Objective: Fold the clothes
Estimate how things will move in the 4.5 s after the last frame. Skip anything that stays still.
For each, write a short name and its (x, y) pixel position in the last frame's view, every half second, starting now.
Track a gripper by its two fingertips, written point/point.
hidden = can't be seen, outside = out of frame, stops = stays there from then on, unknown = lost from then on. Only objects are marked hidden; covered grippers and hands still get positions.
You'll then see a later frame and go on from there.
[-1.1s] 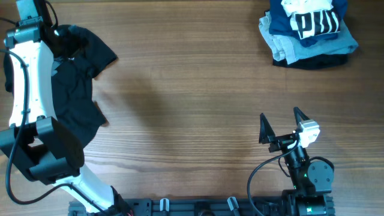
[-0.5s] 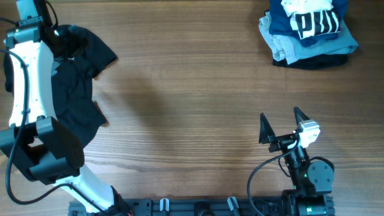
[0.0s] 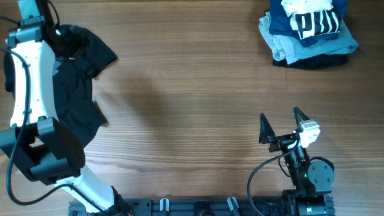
robot's left gripper: (63, 62)/(87, 42) (69, 36)/(103, 20) (77, 37)/(118, 43) (100, 94)/(135, 101) (98, 104)/(133, 110) (103, 112)/(136, 117) stops

